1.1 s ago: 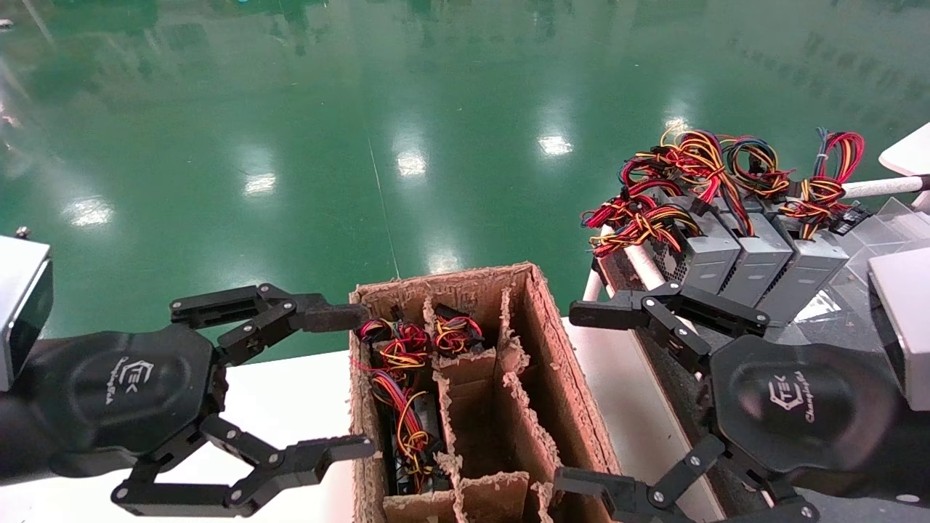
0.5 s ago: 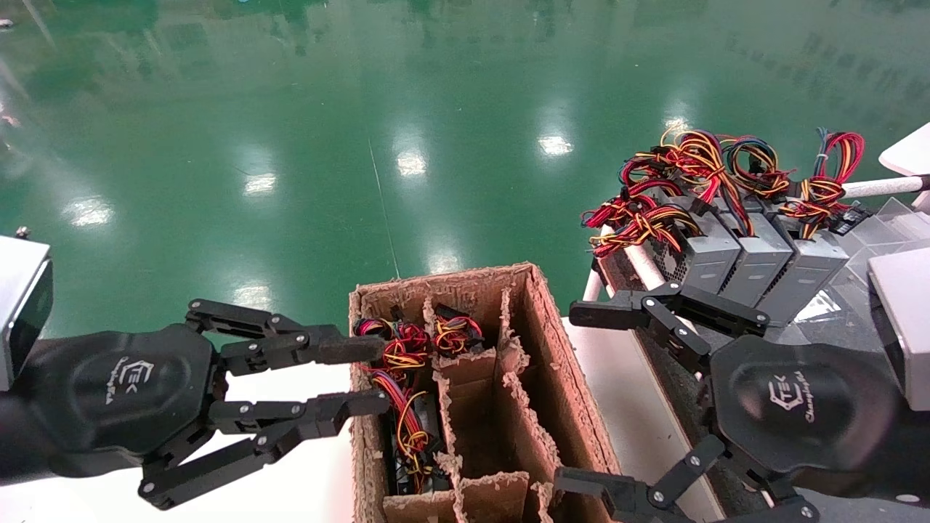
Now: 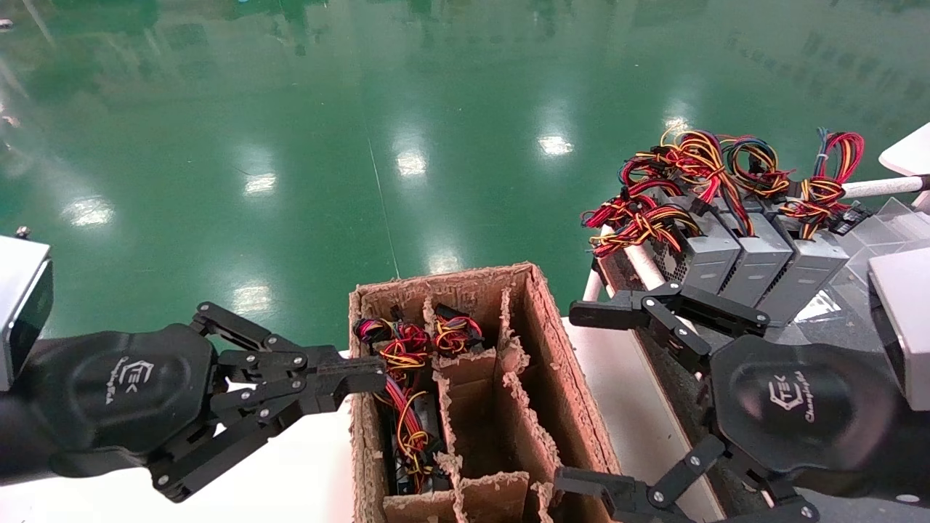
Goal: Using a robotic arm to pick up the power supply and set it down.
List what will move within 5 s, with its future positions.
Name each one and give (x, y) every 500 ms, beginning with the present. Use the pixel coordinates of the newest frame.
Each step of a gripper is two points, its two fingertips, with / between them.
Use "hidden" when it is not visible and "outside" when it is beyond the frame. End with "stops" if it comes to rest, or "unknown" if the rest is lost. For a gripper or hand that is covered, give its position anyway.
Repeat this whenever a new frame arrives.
robot's left gripper: (386, 385)/(386, 366) (386, 381)/(386, 370) (383, 400)/(383, 352) (370, 437)/(371, 324) (355, 463)/(359, 308) stops
robot's right gripper: (561, 475)/(569, 344) (561, 473)/(569, 343) (551, 452)/(565, 336) (516, 423)/(538, 334) (481, 417)/(508, 346) (413, 434)/(443, 371) (372, 452)/(403, 389) (368, 461)/(396, 402) (372, 450)/(393, 408) (379, 429)/(388, 412) (383, 400)/(385, 395)

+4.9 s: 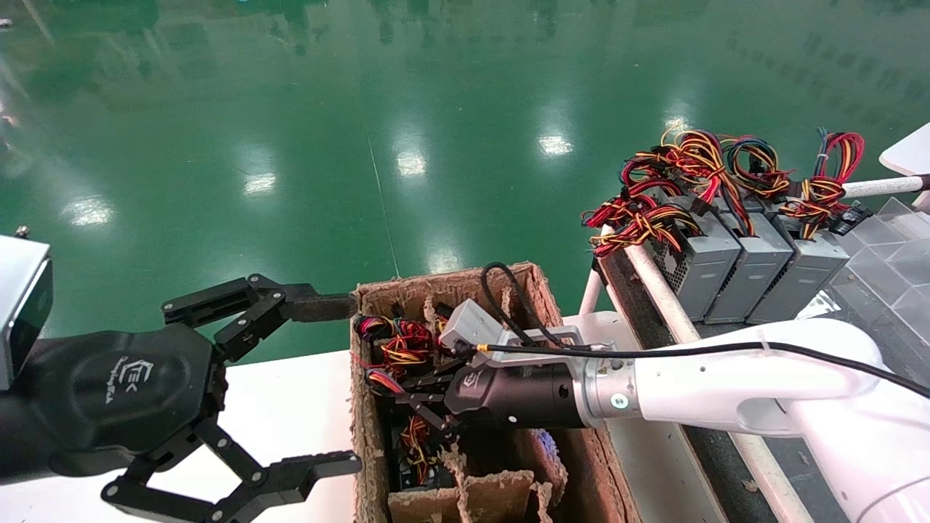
grey power supply with coloured cables: (416, 436) (421, 424) (448, 343) (568, 258) (712, 247) (806, 280) (755, 303) (730, 279) stops
robot's right gripper: (382, 407)/(385, 402) (388, 351)/(391, 347) (427, 239)/(430, 235) (562, 122)/(565, 118) (759, 120)/(762, 117) (829, 184)/(833, 182) (775, 209)/(778, 207) (747, 196)/(750, 193) (742, 200)/(749, 194) (741, 182)/(763, 165) (706, 202)/(739, 163)

